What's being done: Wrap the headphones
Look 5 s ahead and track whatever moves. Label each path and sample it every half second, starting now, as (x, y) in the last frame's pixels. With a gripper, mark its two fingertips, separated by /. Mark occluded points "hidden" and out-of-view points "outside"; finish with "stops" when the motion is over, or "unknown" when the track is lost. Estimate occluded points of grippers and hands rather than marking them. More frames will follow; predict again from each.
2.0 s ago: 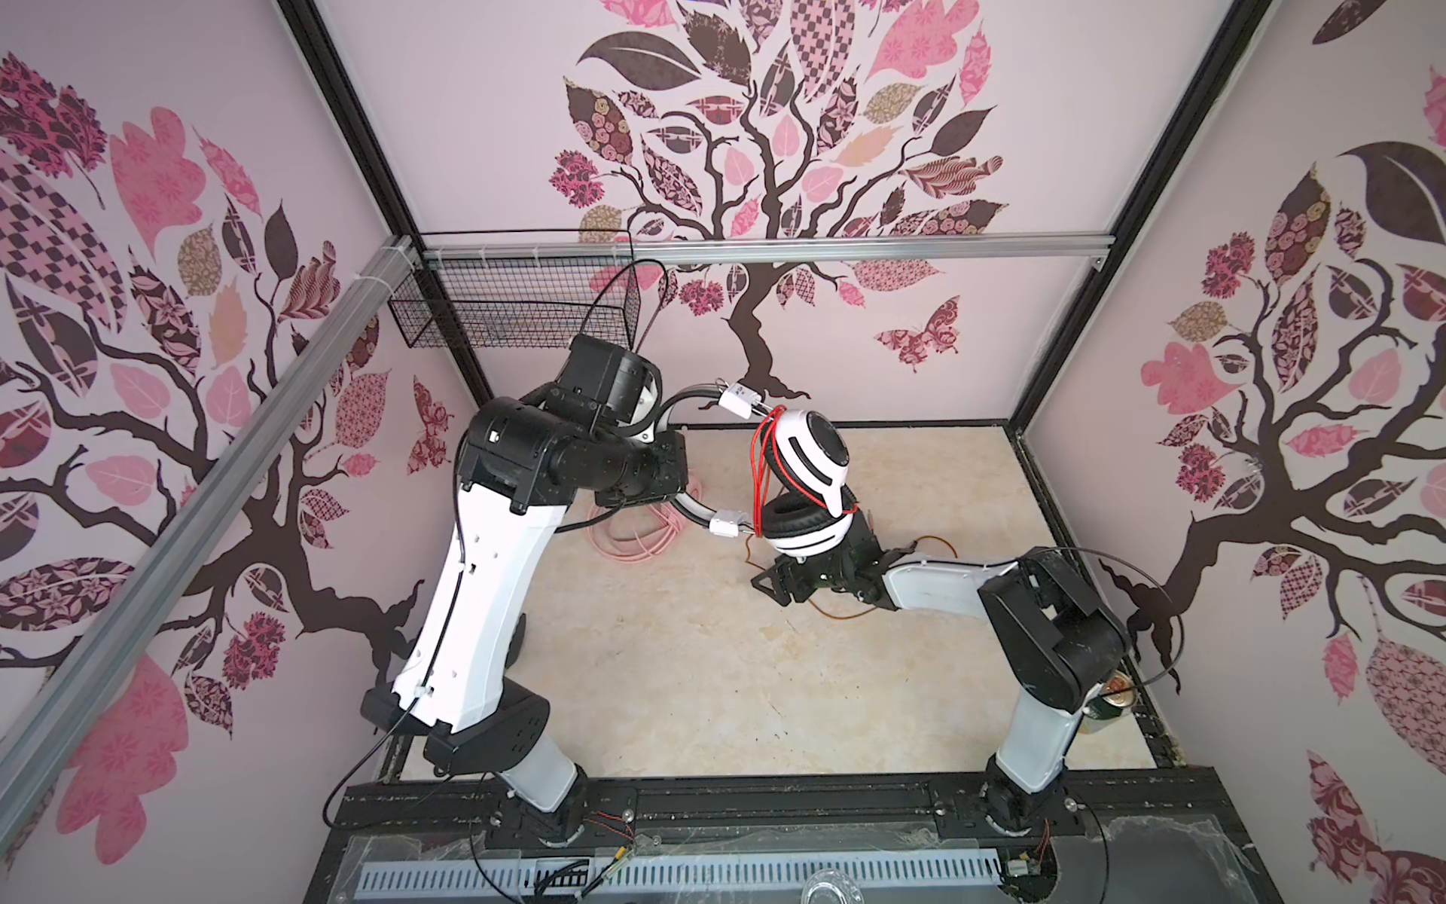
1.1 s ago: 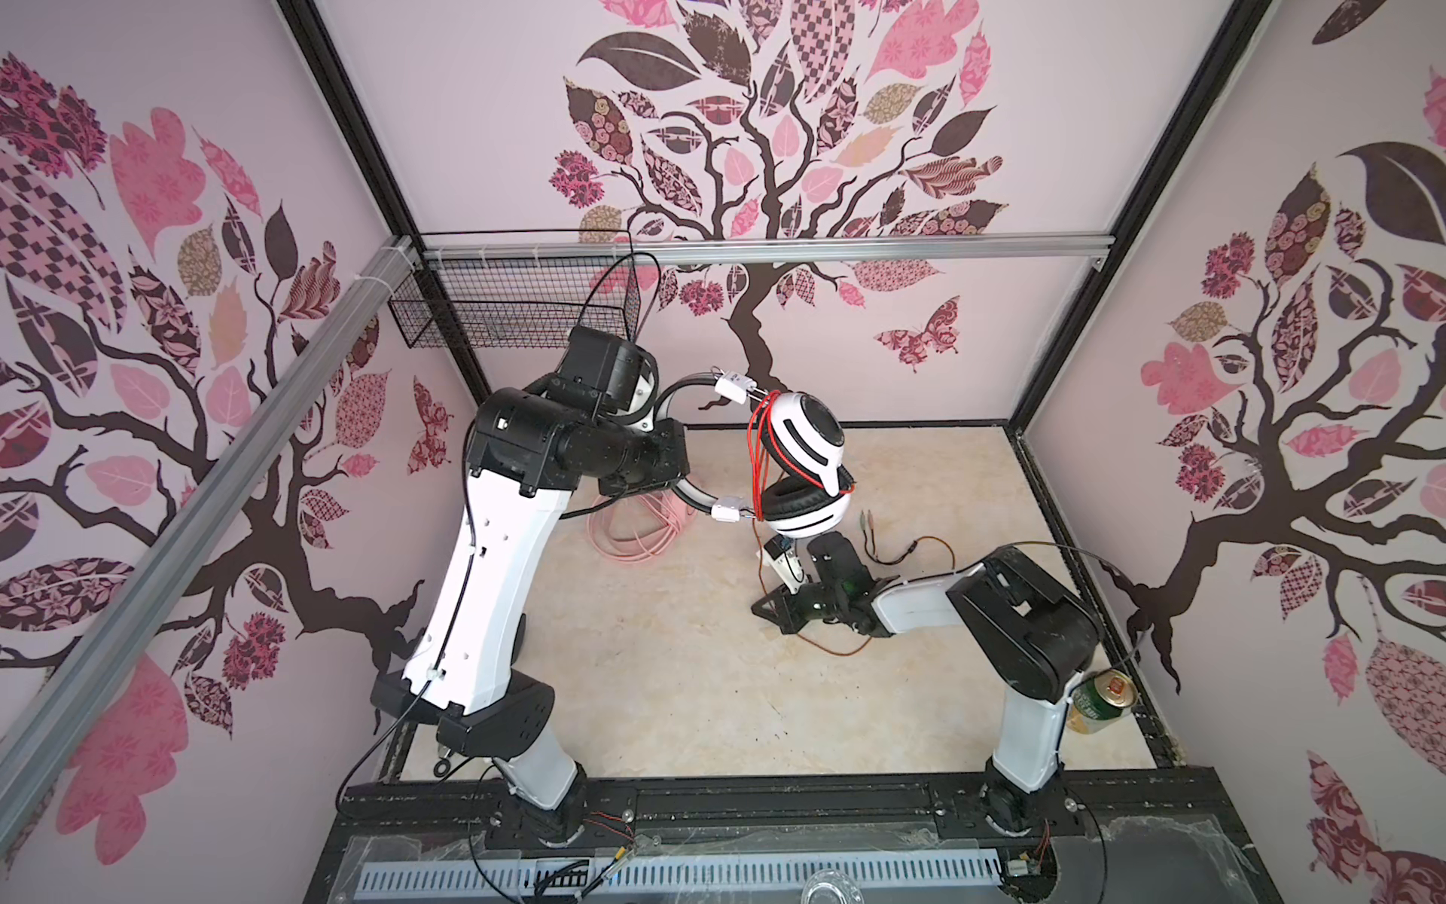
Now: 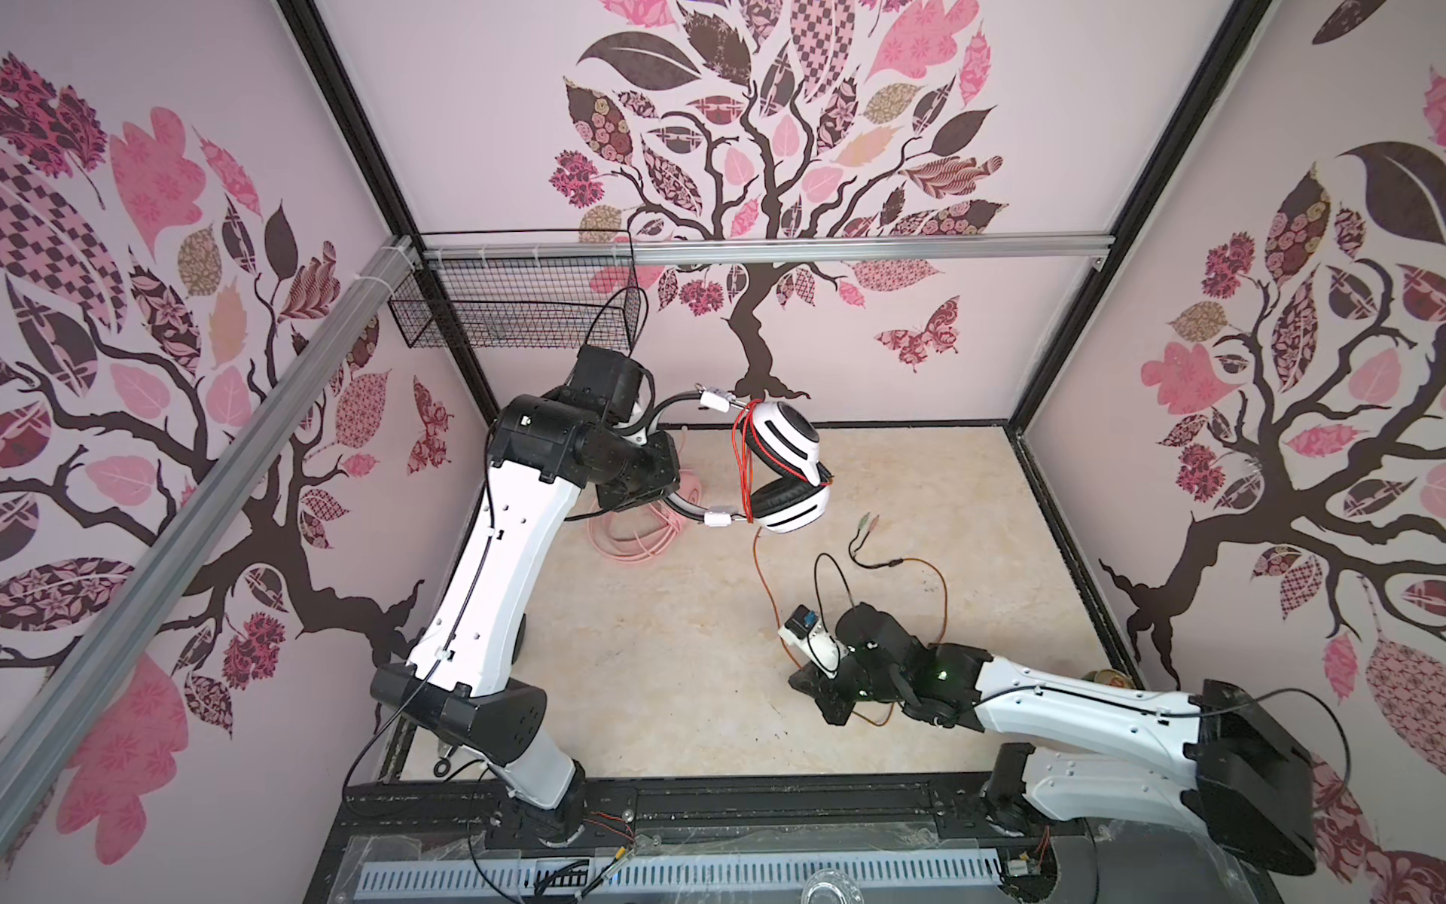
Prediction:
white and black headphones with red cable: (752, 463) (732, 438) (707, 445) (686, 526) (686, 582) (713, 603) (735, 583) (756, 555) (758, 523) (734, 485) (709, 463)
robot's left gripper: (671, 486)/(673, 485) (669, 473)/(671, 472) (637, 475)/(639, 474) (590, 534)/(593, 533) (600, 588)/(603, 588) (622, 603)/(625, 602) (658, 620)/(660, 620) (681, 570)/(684, 570) (656, 503)/(658, 503) (627, 484)/(630, 482) (644, 499)/(646, 497)
robot's right gripper: (790, 685)/(791, 684) (757, 737)/(757, 735) (755, 744)/(755, 742) (788, 664)/(789, 662) (790, 587)/(791, 585) (775, 529)/(776, 528) (767, 530)/(769, 528) (762, 597)/(779, 583) (768, 617)/(782, 602) (776, 633)/(777, 633) (750, 681)/(750, 680)

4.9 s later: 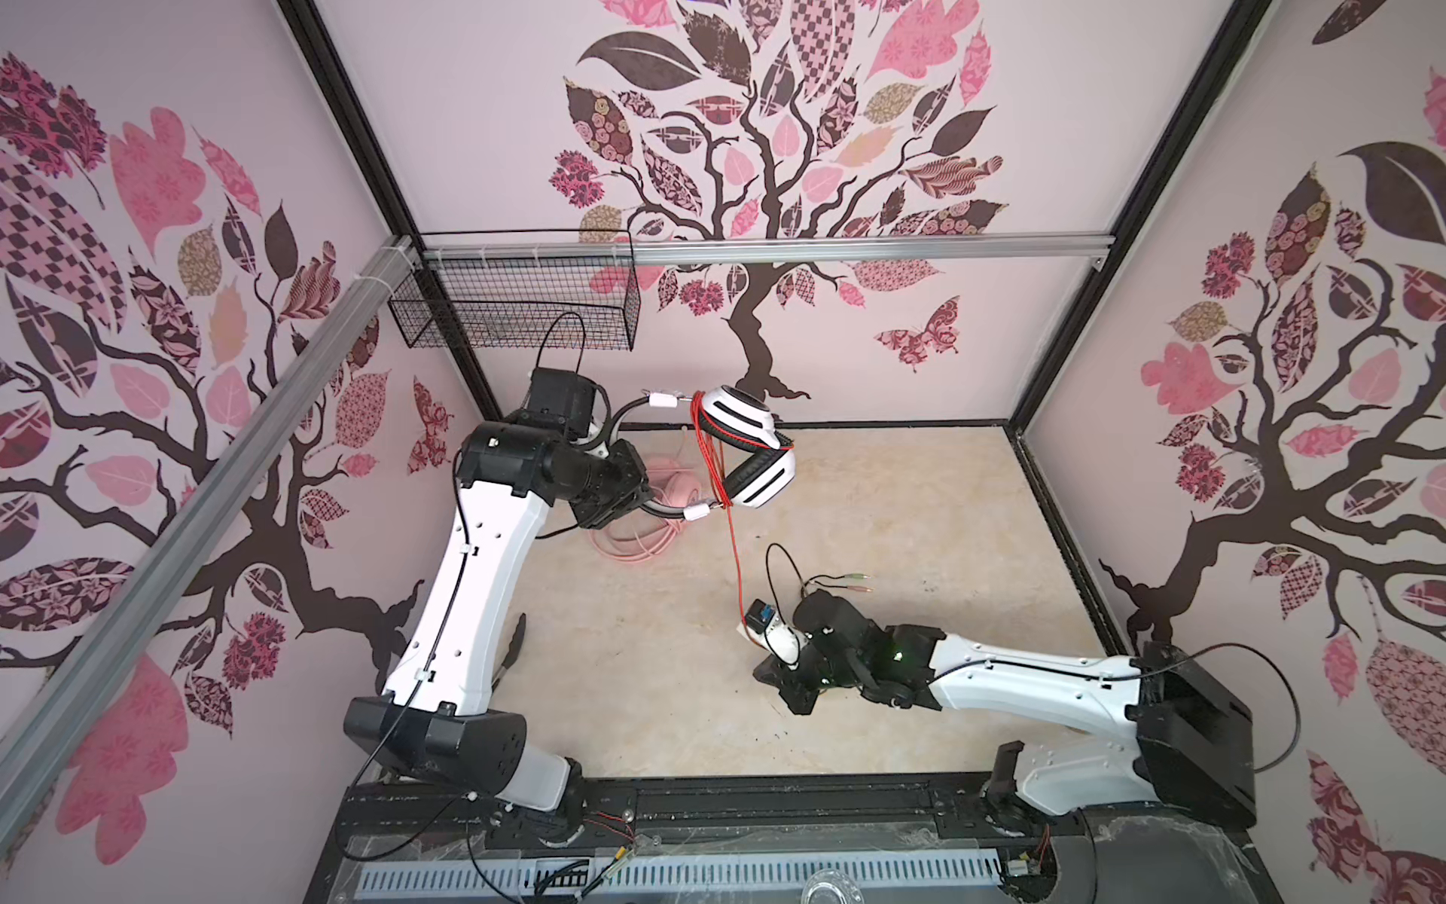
white and black headphones with red cable: (714, 454) (696, 504) (717, 569) (758, 611) (761, 614) (753, 581) (746, 539) (749, 532) (753, 519) stops
robot's left gripper: (648, 496)/(650, 495) (626, 534)/(628, 533) (637, 575)/(639, 574) (677, 600)/(680, 601) (678, 604)/(680, 604) (657, 564)/(660, 563) (656, 539)/(659, 539) (659, 533)/(662, 532) (659, 519)/(661, 519) stops
robot's right gripper: (755, 677)/(756, 676) (773, 650)/(773, 648) (784, 582)/(785, 581) (790, 526)/(791, 525) (785, 536)/(804, 520) (786, 590)/(811, 572) (789, 640)/(810, 624) (765, 616)/(792, 607) (728, 617)/(750, 605) (733, 634)/(751, 618) (704, 644)/(719, 619)

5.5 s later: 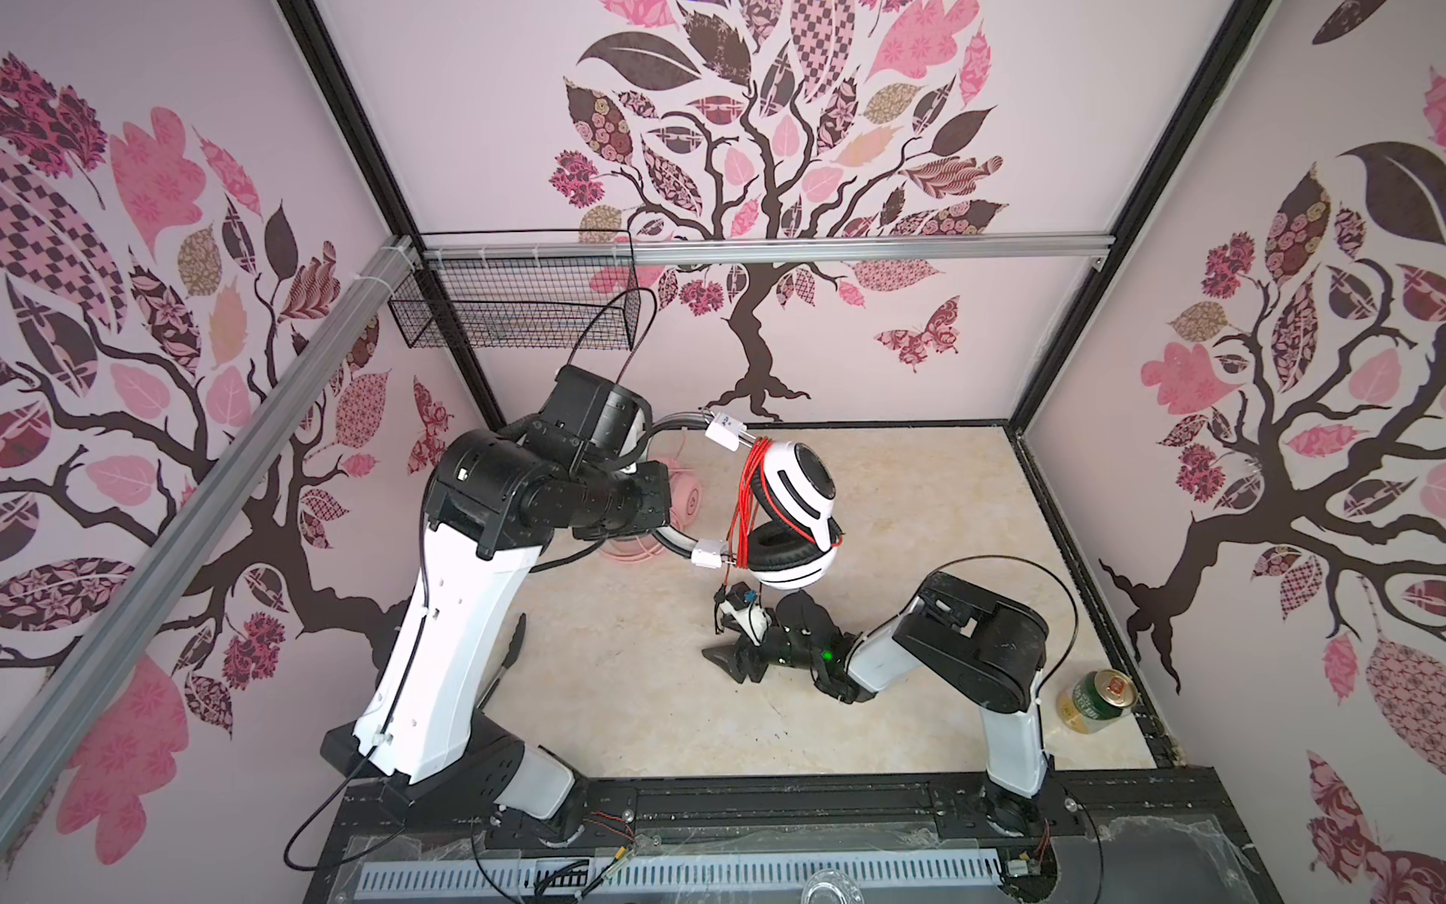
white and black headphones with red cable: (761, 506) (761, 506) (761, 506) (761, 506) (758, 491) (734, 488) (720, 529) (725, 588) (757, 644) stops
robot's left gripper: (660, 508)/(663, 507) (662, 509)/(665, 508) (662, 509)/(665, 508) (663, 509)/(666, 508) (663, 505)/(665, 505) (654, 499)/(656, 498) (626, 532)/(629, 531) (647, 591)/(650, 591) (682, 617)/(685, 617) stops
robot's right gripper: (703, 654)/(721, 624) (726, 638)/(752, 607) (749, 654)/(771, 622) (724, 642)/(747, 609) (749, 646)/(750, 645) (730, 704)/(731, 702) (761, 699)/(762, 697) (805, 617)/(806, 615) (812, 599)/(813, 597) (825, 585)/(826, 583) (817, 566)/(819, 564)

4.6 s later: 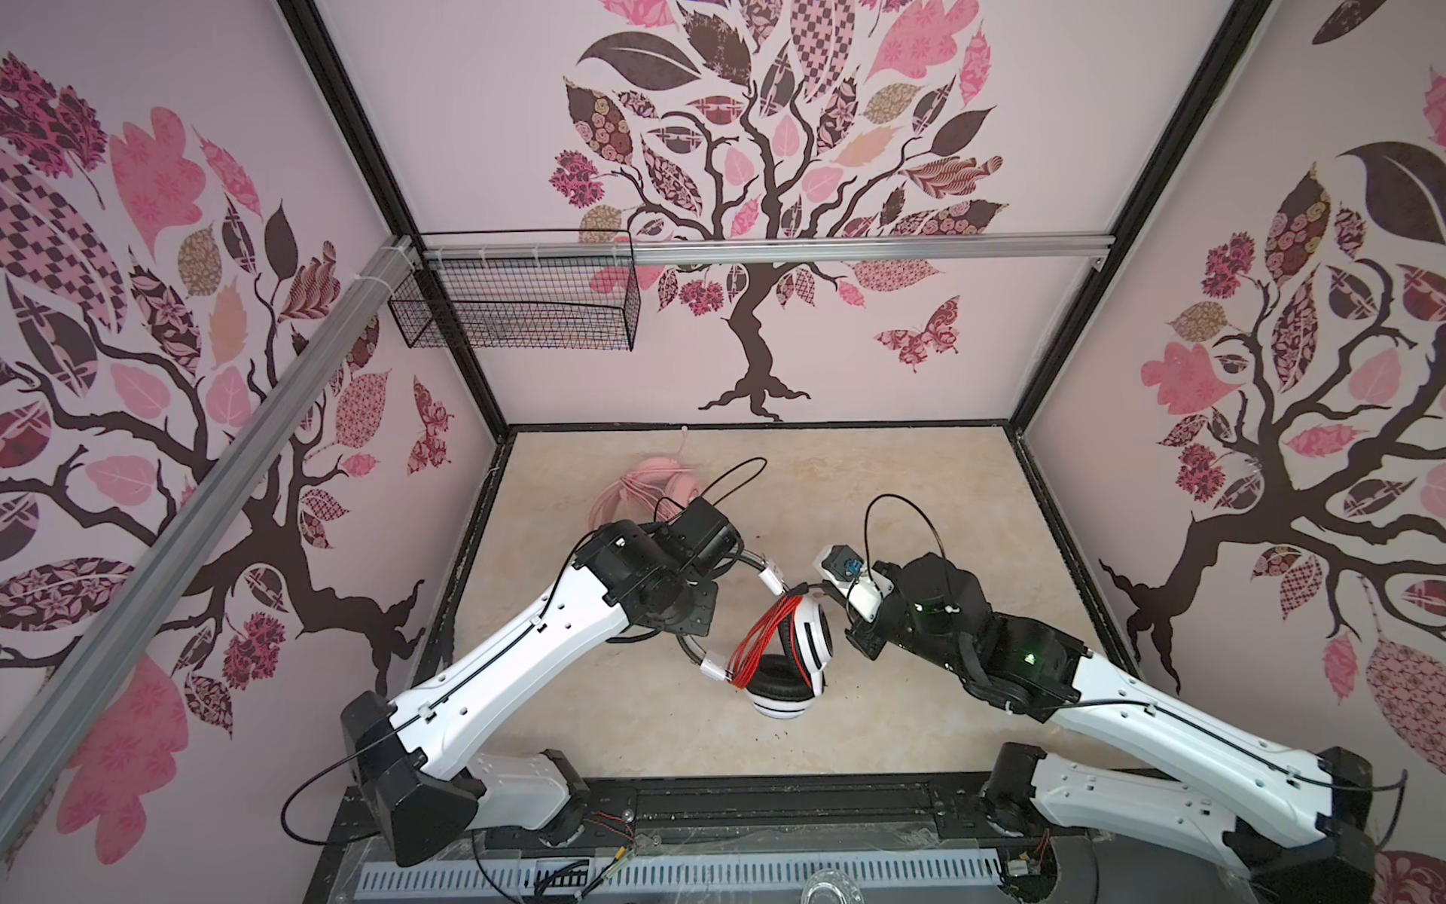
white and black headphones with red cable: (764, 642) (766, 640) (764, 635) (761, 603) (764, 615) (767, 626) (772, 636) (771, 640) (768, 626) (766, 612) (760, 609)
robot's right gripper: (823, 585)/(824, 584) (819, 560)/(820, 558) (807, 619)/(827, 596) (821, 635)/(839, 610) (830, 590)/(853, 571) (818, 591)/(836, 569) (810, 569)/(824, 550) (813, 533)/(814, 532) (826, 519)/(827, 518) (811, 512)/(812, 511) (823, 516)/(824, 515)

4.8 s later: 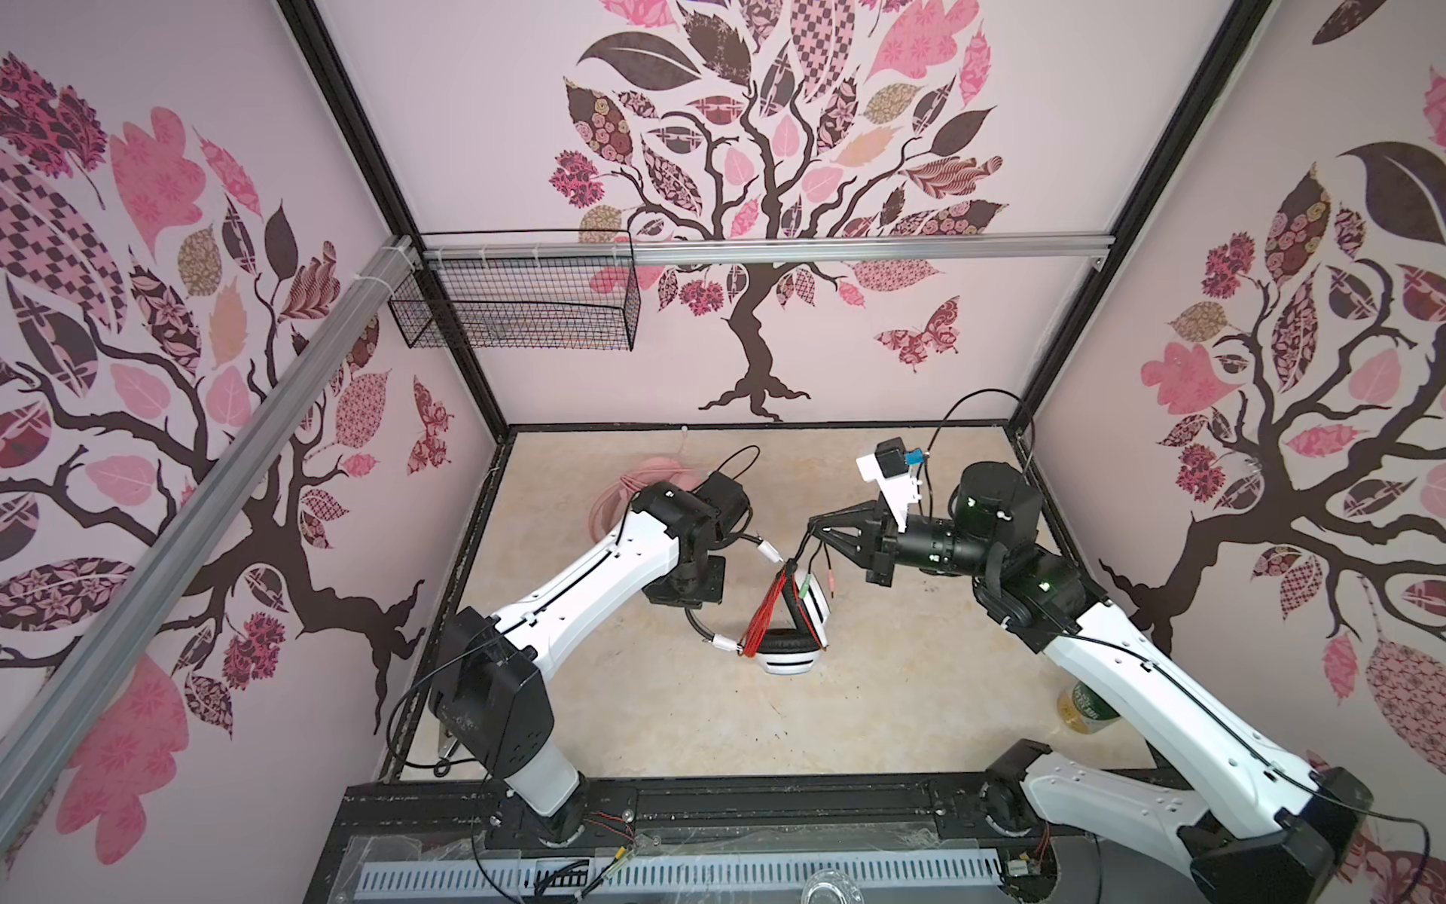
white and black headphones with red cable: (764, 608) (752, 611) (756, 602) (772, 583) (778, 567) (773, 586) (778, 621) (789, 652) (792, 628) (795, 604) (787, 586)
robot's left gripper: (687, 601)/(689, 602) (671, 600)/(673, 600) (671, 592)/(674, 592) (690, 566)/(692, 566) (699, 555)/(702, 555) (699, 578)/(701, 578) (699, 649)/(701, 649) (716, 653)/(718, 653) (720, 629)/(722, 629) (731, 625)/(733, 625) (725, 612)/(730, 609)
robot's right gripper: (810, 524)/(810, 523) (824, 504)/(826, 503) (811, 518)/(812, 517) (799, 559)/(800, 558) (815, 597)/(830, 577) (871, 615)/(899, 610) (883, 619)/(914, 618) stops

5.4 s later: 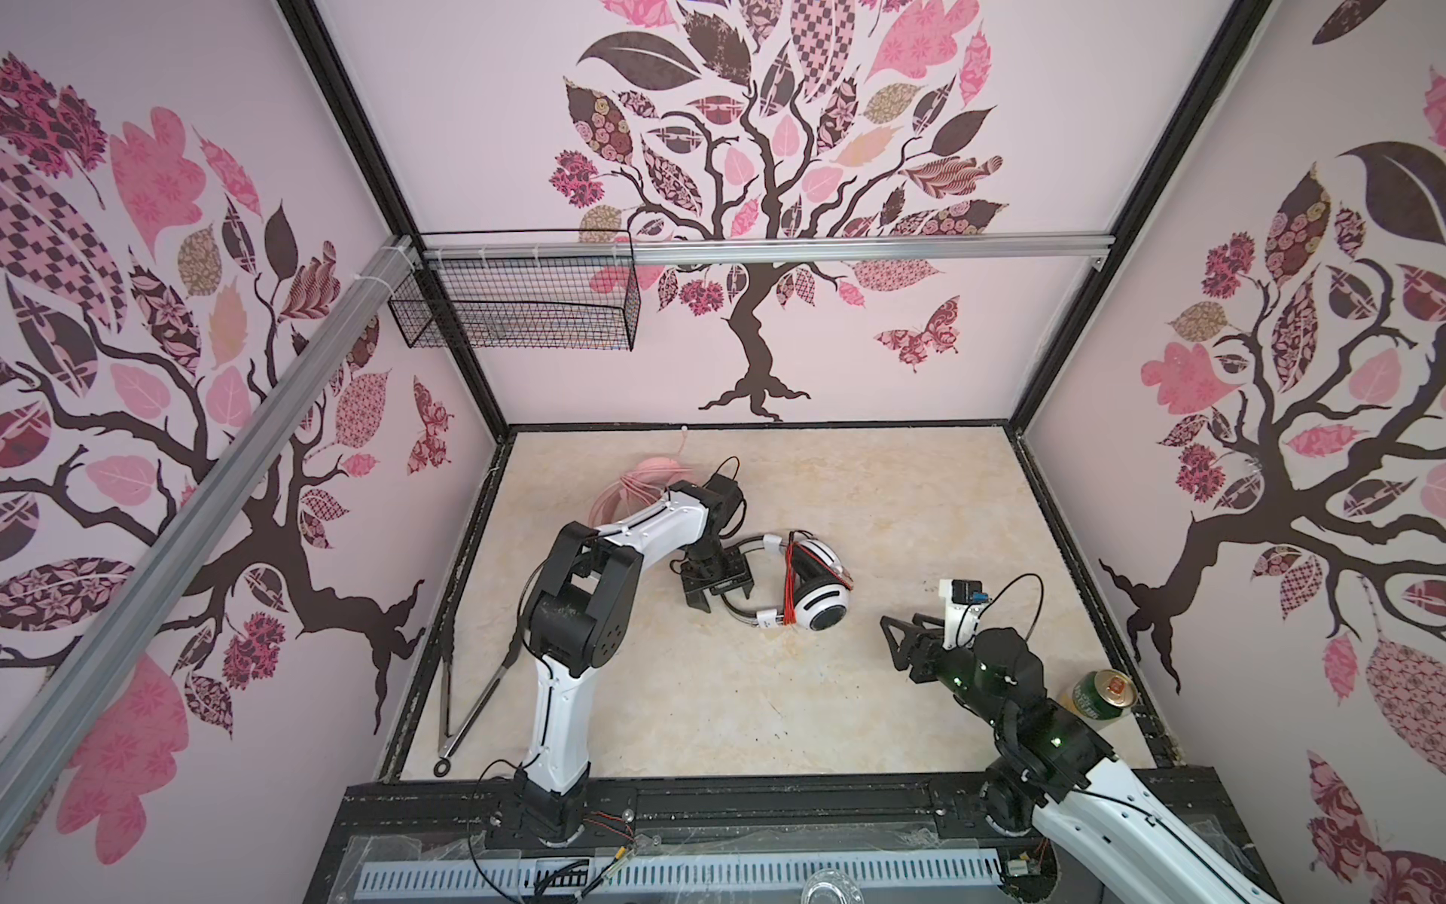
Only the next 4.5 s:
robot's left gripper: (711, 609)/(746, 596) (672, 558)/(728, 544) (577, 560)/(637, 543) (561, 573)/(618, 549) (521, 569)/(574, 546) (521, 559)/(574, 536) (546, 552)/(601, 542) (555, 546)/(609, 540) stops
robot's right gripper: (882, 620)/(913, 618) (882, 583)/(917, 586) (946, 574)/(1003, 590) (921, 569)/(978, 572) (918, 552)/(975, 553) (918, 552)/(975, 553) (918, 562)/(975, 562) (917, 555)/(975, 555) (911, 566)/(968, 562) (924, 533)/(978, 538)

